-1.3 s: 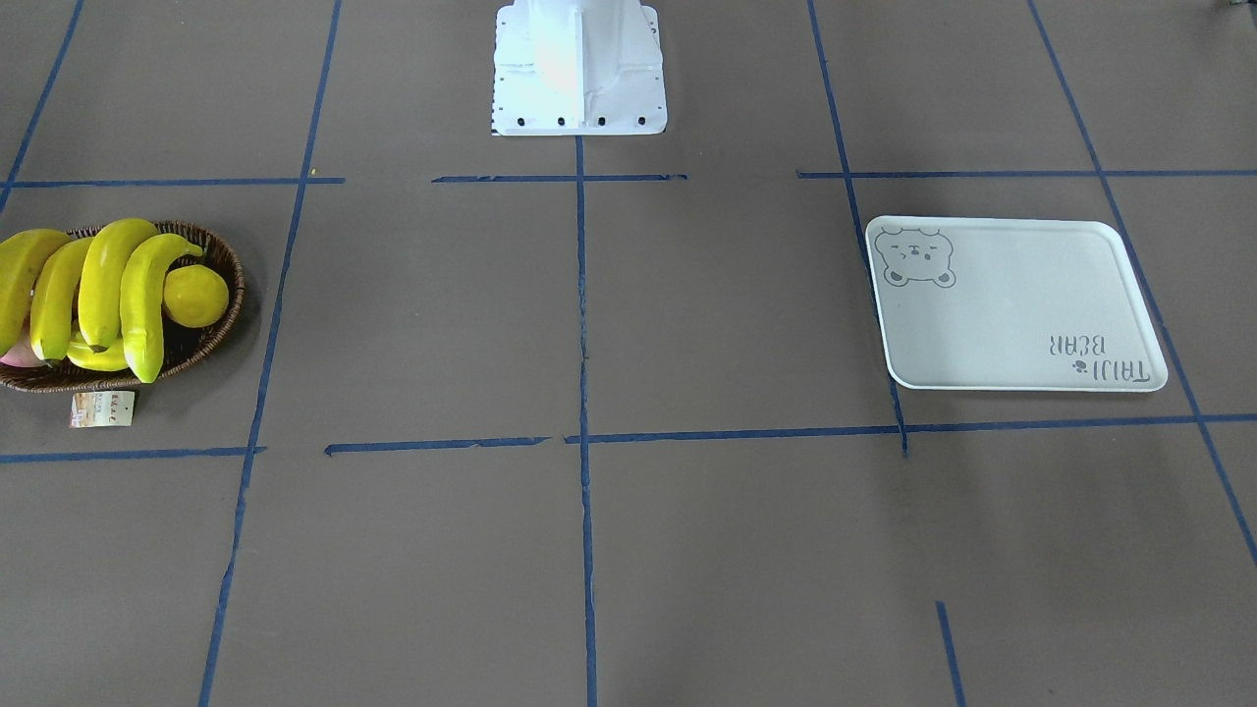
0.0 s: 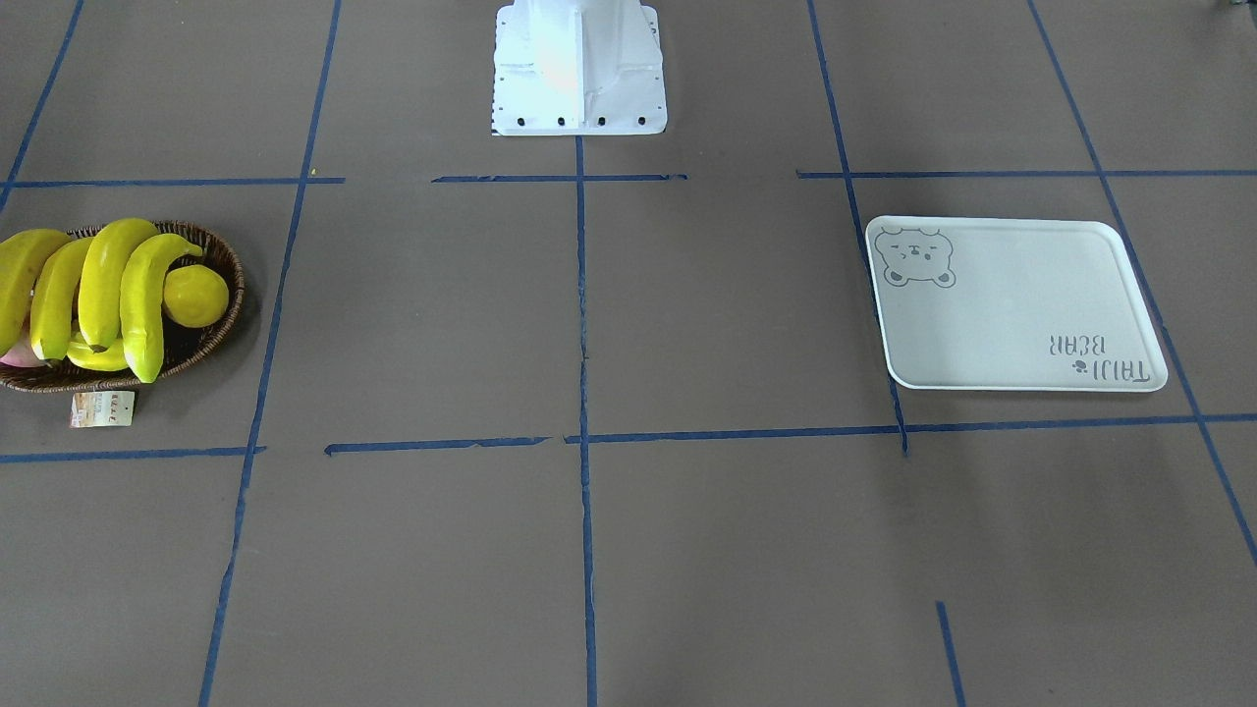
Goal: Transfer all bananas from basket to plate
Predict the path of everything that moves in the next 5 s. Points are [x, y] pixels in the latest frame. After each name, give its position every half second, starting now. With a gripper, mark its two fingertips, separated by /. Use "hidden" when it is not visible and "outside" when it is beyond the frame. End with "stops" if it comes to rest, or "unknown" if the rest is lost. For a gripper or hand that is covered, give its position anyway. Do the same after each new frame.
robot's right gripper: outside outside outside outside outside [32, 243]/outside [46, 245]/outside [55, 249]/outside [61, 252]/outside [54, 257]/[11, 264] [31, 252]/[0, 259]

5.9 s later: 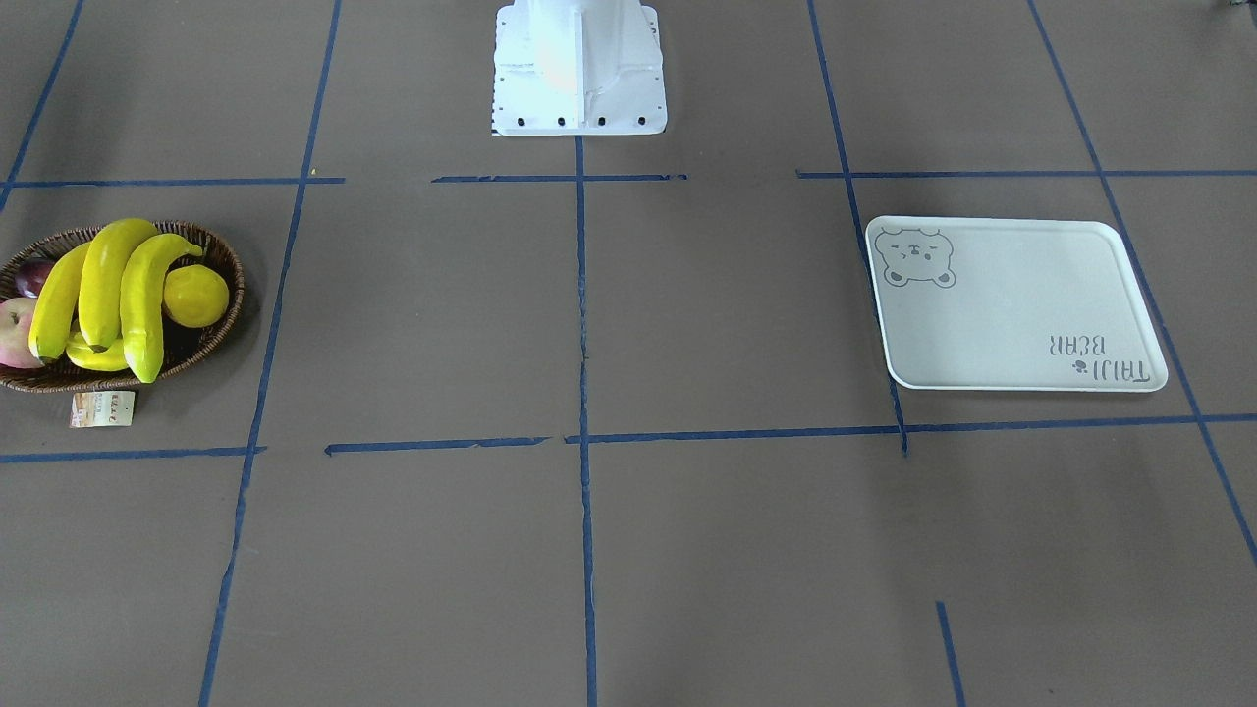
thick yellow banana: hidden hidden hidden [277, 294] [418, 254] [558, 214] [578, 209] [589, 205] [589, 199] [589, 193] [599, 198]
robot's left gripper: outside outside [1227, 325]/[1160, 315] [1016, 340]/[962, 329] [846, 328]/[795, 320] [740, 308]/[687, 298] [665, 266]/[607, 250] [626, 239]/[568, 221] [616, 234]/[562, 216] [597, 221]/[564, 209] [592, 212]/[570, 204]
robot's right gripper: outside outside [82, 316]/[48, 329] [328, 249]/[297, 264] [520, 202]/[490, 217] [586, 179]/[558, 194] [606, 171]/[578, 186] [619, 163]/[591, 179] [621, 160]/[593, 177] [621, 158]/[593, 174] [628, 146]/[582, 173]

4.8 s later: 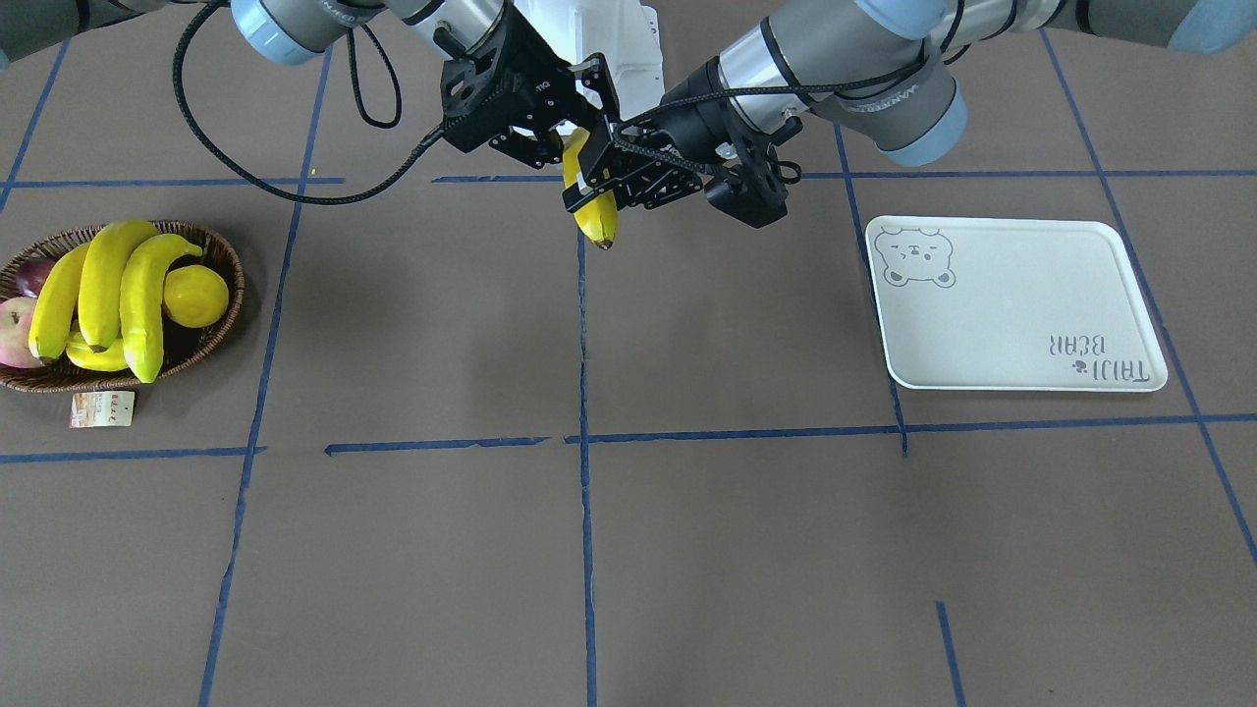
thick yellow banana: [589, 190] [610, 207] [673, 248] [840, 266] [1008, 284] [1092, 299] [1099, 310] [1102, 314] stops
robot's left gripper: [592, 214]/[568, 204] [594, 216]/[572, 207] [677, 282]/[655, 279] [886, 332]/[867, 335] [1071, 325]/[1052, 331] [1119, 331]/[1100, 339] [1129, 333]/[1109, 341] [1148, 324]/[1095, 343] [1131, 321]/[1075, 333] [1086, 310]/[1030, 321] [999, 310]/[945, 324]
robot's right gripper: [622, 156]/[591, 174] [634, 130]/[568, 170] [613, 107]/[547, 151] [541, 145]/[474, 182] [494, 182]/[426, 211] [483, 189]/[415, 217] [481, 190]/[414, 217] [470, 194]/[402, 220] [366, 229]/[298, 244] [249, 236]/[173, 247] [194, 218]/[115, 232]

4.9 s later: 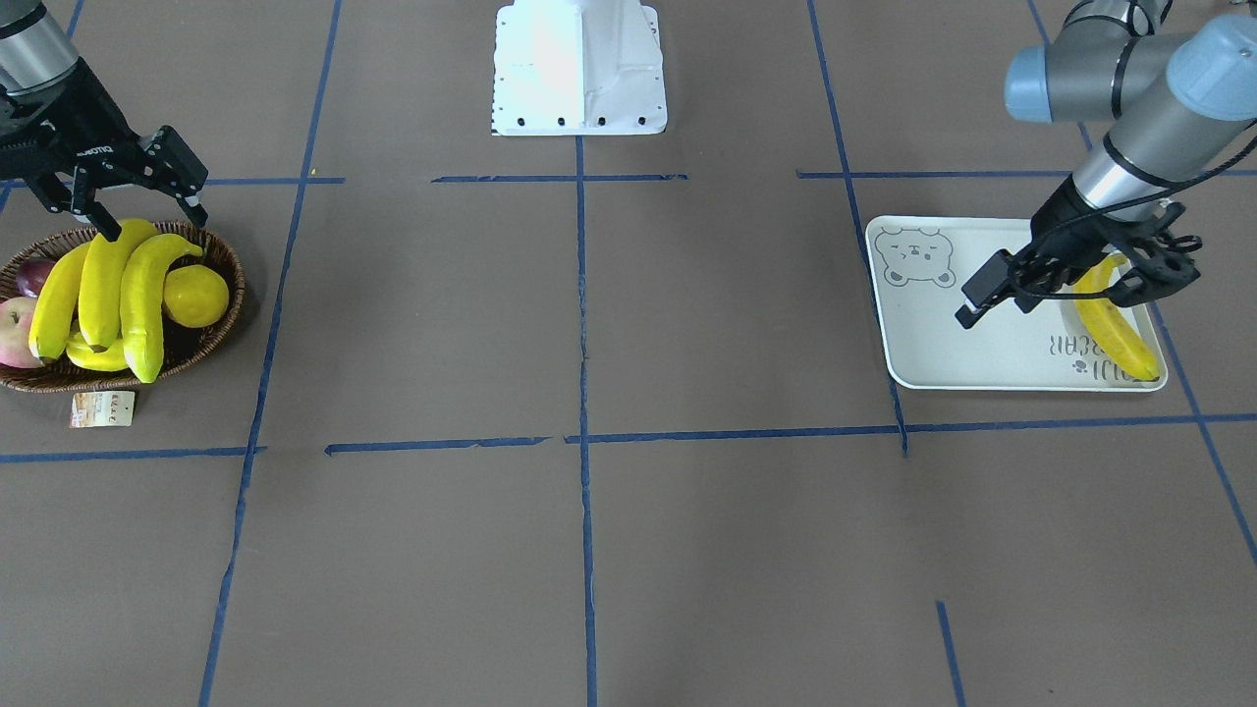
bright yellow banana: [104, 277] [104, 277] [104, 277] [99, 277] [90, 277] [80, 277] [120, 275] [234, 272] [347, 268] [460, 254] [550, 223]
robot's left gripper: [1015, 310]/[961, 323] [966, 310]/[911, 324] [951, 308]/[897, 322] [946, 307]/[892, 320] [944, 306]/[889, 319] [943, 305]/[888, 318] [941, 304]/[886, 316] [932, 304]/[876, 316] [841, 302]/[786, 310] [723, 282]/[677, 280] [649, 244]/[602, 234]
robot's right gripper: [202, 224]/[122, 236] [173, 222]/[97, 237] [157, 235]/[82, 246] [146, 244]/[75, 252] [141, 248]/[83, 254] [125, 253]/[93, 256] [64, 235]/[34, 240] [46, 206]/[20, 220] [293, 247]/[266, 262] [489, 217]/[462, 231] [567, 185]/[540, 201]

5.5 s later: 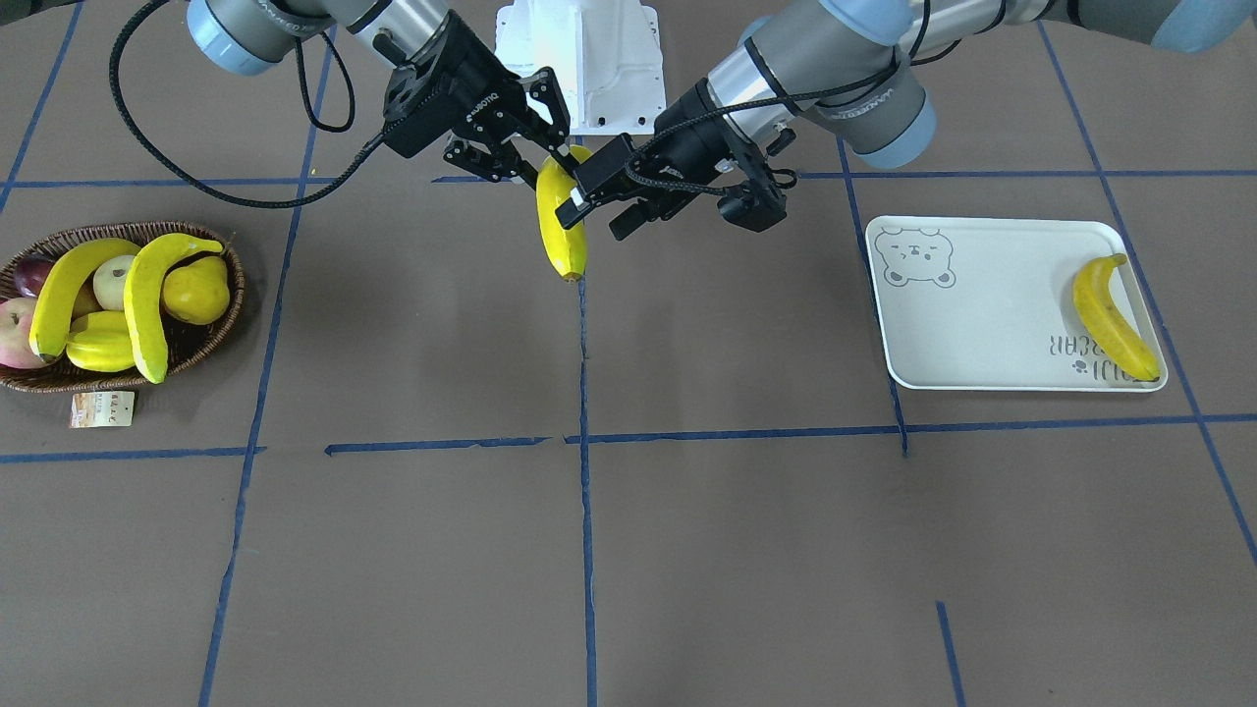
bright yellow banana: [562, 210] [562, 206] [563, 202] [593, 204] [739, 232] [885, 260] [1015, 286] [1031, 295] [1047, 305] [1055, 313] [1059, 318]
robot's left gripper: [612, 232]/[562, 221] [583, 221]/[533, 208] [568, 224]/[537, 216] [566, 229]/[546, 224] [693, 293]/[674, 293] [933, 325]/[916, 331] [1023, 312]/[1006, 321] [1052, 318]/[1034, 327] [1066, 324]/[1047, 333] [1091, 320]/[1041, 336] [1064, 316]/[1007, 326]
robot's right gripper: [576, 174]/[549, 190] [579, 162]/[552, 179] [579, 159]/[550, 179] [587, 126]/[525, 170] [573, 124]/[511, 169] [558, 135]/[495, 178] [555, 140]/[491, 181] [554, 141]/[491, 181] [553, 141]/[490, 182] [550, 145]/[485, 185] [476, 159]/[408, 188]

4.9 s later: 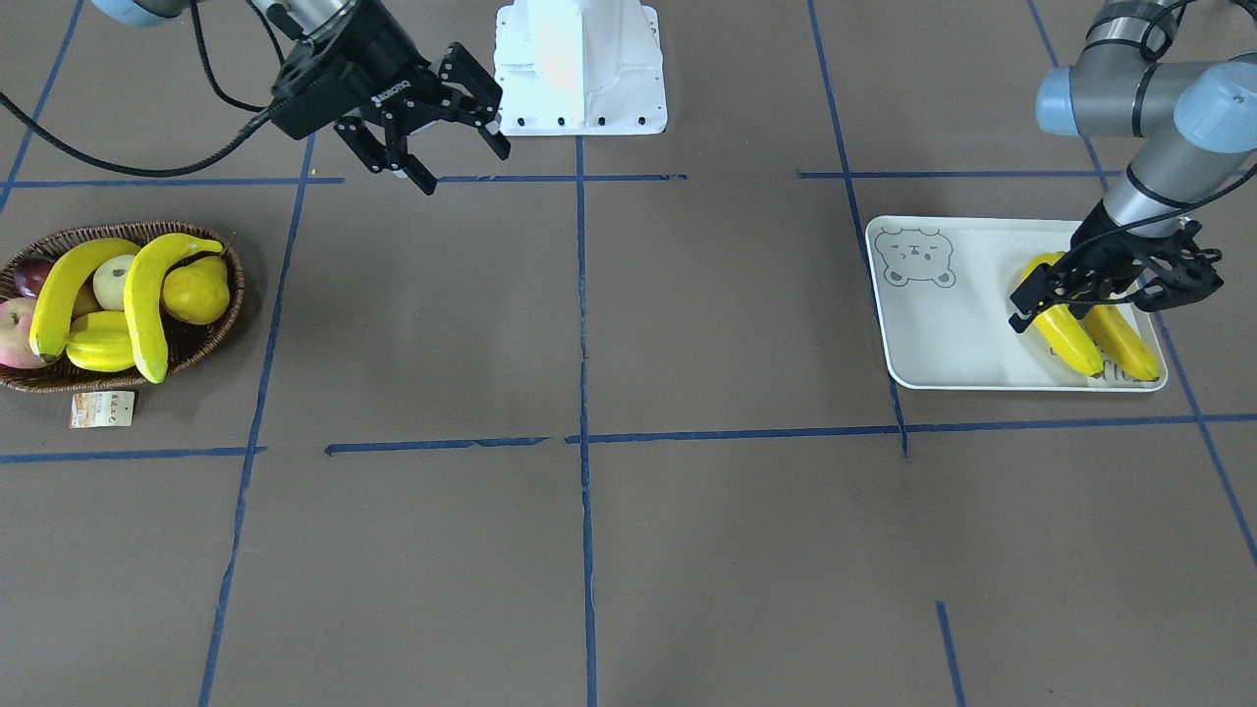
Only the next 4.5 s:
slender yellow banana: [147, 298] [147, 298] [147, 298] [147, 298] [147, 298] [147, 298] [142, 301] [137, 303] [126, 299] [114, 291]
robot's left gripper: [1071, 316]/[1015, 328] [1046, 319]/[989, 326] [1021, 323]/[965, 331] [1010, 323]/[954, 330] [1011, 325]/[955, 333] [1011, 326]/[955, 334] [1007, 326]/[951, 333] [1005, 325]/[949, 333] [1003, 325]/[947, 332] [989, 329]/[933, 335]
robot's right gripper: [504, 156]/[437, 189] [347, 163]/[283, 179] [218, 199]/[162, 203] [163, 244]/[113, 241] [164, 250]/[114, 245] [187, 249]/[136, 245] [195, 256]/[145, 251] [182, 260]/[160, 258] [143, 251]/[123, 250] [203, 246]/[183, 251]

